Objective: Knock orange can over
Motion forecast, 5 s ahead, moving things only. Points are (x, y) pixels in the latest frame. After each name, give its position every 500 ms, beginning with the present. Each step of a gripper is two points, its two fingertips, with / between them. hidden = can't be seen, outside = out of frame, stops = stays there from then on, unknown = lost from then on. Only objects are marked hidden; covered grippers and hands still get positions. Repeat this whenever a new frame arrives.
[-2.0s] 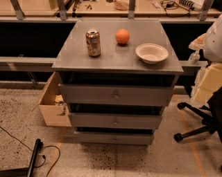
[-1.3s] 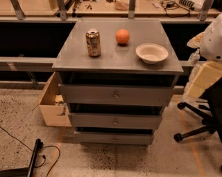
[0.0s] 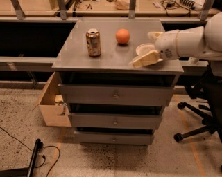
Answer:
orange can: (93, 43) (93, 43) (93, 43) (93, 43) (93, 43) (93, 43) (93, 43) (94, 40) (96, 30) (97, 22) (96, 20)
robot gripper: (131, 65)/(149, 35) (122, 61)/(141, 32) (116, 59)/(138, 31) (99, 55)/(126, 31) (86, 52)/(114, 31) (84, 50)/(109, 32) (83, 49)/(104, 33) (86, 42)/(97, 32) (89, 33)/(99, 21) (90, 27)/(99, 15) (90, 26)/(97, 15)

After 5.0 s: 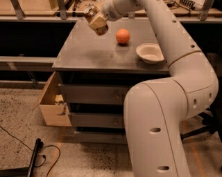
orange can: (96, 20) (95, 33) (95, 44) (98, 41) (99, 42) (98, 47) (98, 50) (97, 54) (98, 57) stops
robot gripper: (90, 26)/(97, 15) (90, 39)/(95, 26) (92, 51)/(95, 36) (95, 49)/(98, 35) (96, 50)/(99, 36) (96, 55)/(98, 40) (96, 57)/(98, 43) (97, 62)/(99, 40) (97, 63)/(100, 38) (98, 63)/(100, 38) (99, 61)/(103, 37)

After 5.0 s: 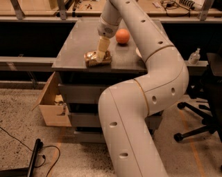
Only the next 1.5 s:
robot gripper: (99, 61)/(103, 37) (105, 58)/(111, 33) (116, 50)/(125, 26) (124, 44)/(137, 20)

